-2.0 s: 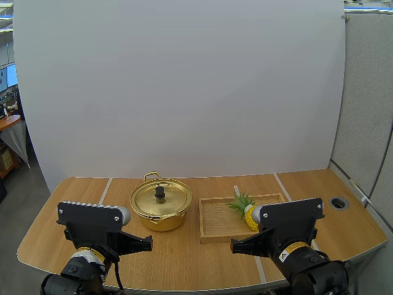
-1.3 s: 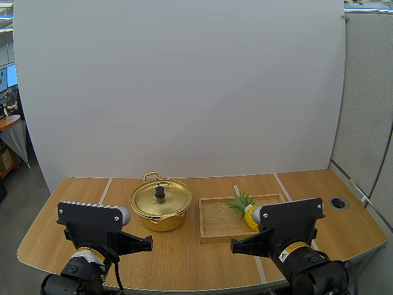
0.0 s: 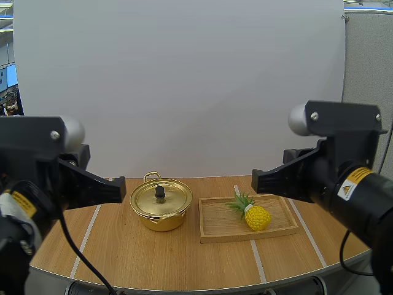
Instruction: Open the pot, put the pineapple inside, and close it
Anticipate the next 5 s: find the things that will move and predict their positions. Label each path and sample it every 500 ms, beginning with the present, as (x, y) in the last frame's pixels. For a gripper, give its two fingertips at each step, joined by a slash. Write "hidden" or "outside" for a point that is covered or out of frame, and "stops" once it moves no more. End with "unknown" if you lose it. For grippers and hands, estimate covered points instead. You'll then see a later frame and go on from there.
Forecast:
gold pot lid with black knob: (161, 197) (161, 197) (161, 197) (161, 197) (161, 197) (161, 197) (161, 197) (161, 197) (161, 197) (161, 197) (159, 179)
robot's left gripper: (84, 153)/(84, 153) (85, 148)/(85, 148) (111, 146)/(111, 146) (119, 158)/(124, 159) (110, 162)/(140, 168) (111, 162)/(140, 171) (130, 178)/(154, 191) (149, 171)/(167, 186) (156, 179)/(173, 192) (157, 186)/(173, 199) (162, 192)/(168, 196)
robot's right gripper: (288, 161)/(288, 161) (289, 163)/(289, 163) (267, 174)/(267, 174) (263, 181)/(263, 181) (249, 179)/(281, 177) (251, 179)/(284, 177) stops

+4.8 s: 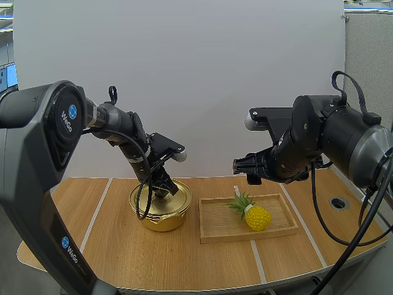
gold pot lid with black knob: (160, 197) (158, 152) (152, 96) (139, 31) (127, 0) stops
robot's left gripper: (161, 192)/(169, 197) (162, 168)/(168, 172) (149, 87)/(158, 92) (136, 23)/(146, 27) outside stops
robot's right gripper: (251, 180)/(284, 179) (251, 180)/(284, 179) (251, 180)/(284, 179) (251, 180)/(284, 179) (253, 183)/(285, 176) (251, 204)/(277, 190) (251, 199)/(275, 187) (251, 208)/(273, 196) (249, 218)/(270, 207) (247, 225)/(267, 215) (247, 228)/(266, 219)

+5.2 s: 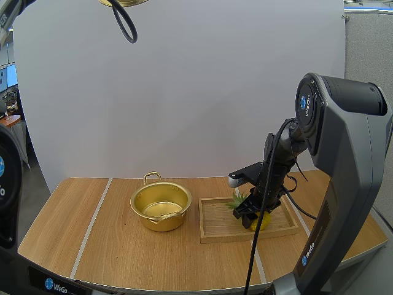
yellow toy pineapple: (252, 213) (246, 196) (218, 178) (166, 168) (162, 186) (162, 198) (163, 205) stops
robot's right gripper: (246, 229)/(263, 220) (247, 206)/(265, 196) (216, 190)/(236, 179) (162, 185)/(180, 173) (157, 202)/(172, 190) (159, 212)/(174, 200) (159, 216)/(174, 204) (158, 213)/(175, 199) (153, 175)/(175, 161) (185, 184)/(211, 164) (220, 225)/(246, 199)

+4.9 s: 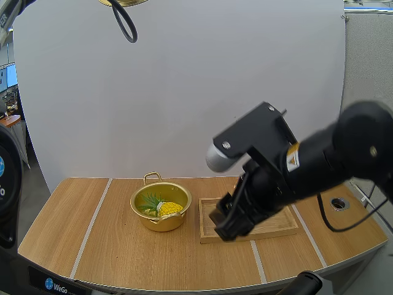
gold pot lid with black knob: (126, 0) (126, 0) (126, 0) (126, 0) (126, 0) (134, 9) (140, 62) (145, 116) (151, 170) (155, 179) (160, 188)
robot's left gripper: outside outside outside outside outside outside (131, 28)/(142, 33) (148, 110)/(157, 115) (153, 162)/(159, 167) (158, 168)/(164, 173) (162, 181)/(168, 185)
robot's right gripper: (217, 219)/(243, 193) (236, 238)/(253, 222) (244, 234)/(244, 234) (247, 229)/(247, 229) (247, 220)/(247, 220) (247, 218)/(247, 218) stops

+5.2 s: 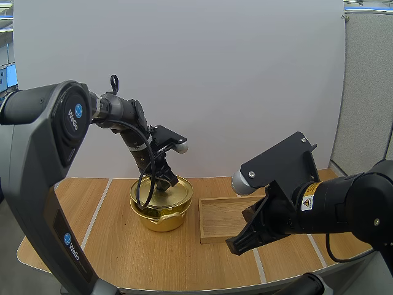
robot's left gripper: (164, 184)/(170, 188) (164, 188)/(170, 193) (164, 193)/(169, 198) (151, 148)/(167, 165) (128, 87)/(151, 112) (90, 61)/(125, 95) (82, 96)/(83, 96) (88, 139)/(88, 139) (94, 131)/(94, 131) (97, 149)/(97, 149) (110, 186)/(110, 186)
robot's right gripper: (249, 217)/(249, 217) (251, 217)/(251, 217) (251, 217)/(251, 217) (251, 217)/(251, 217) (251, 217)/(251, 217) (251, 217)/(251, 217) (251, 218)/(251, 218) (261, 198)/(261, 198) (278, 152)/(278, 152) (274, 156)/(274, 156) (266, 195)/(266, 195)

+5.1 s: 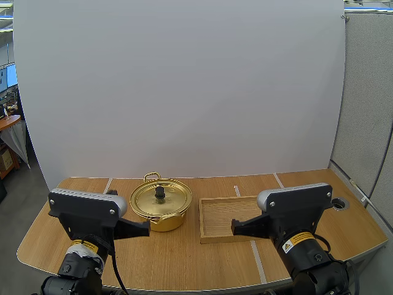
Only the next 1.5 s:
robot's left gripper: (115, 195)/(115, 195) (123, 218)/(123, 218) stops
robot's right gripper: (266, 198)/(266, 198) (263, 227)/(263, 227) stops

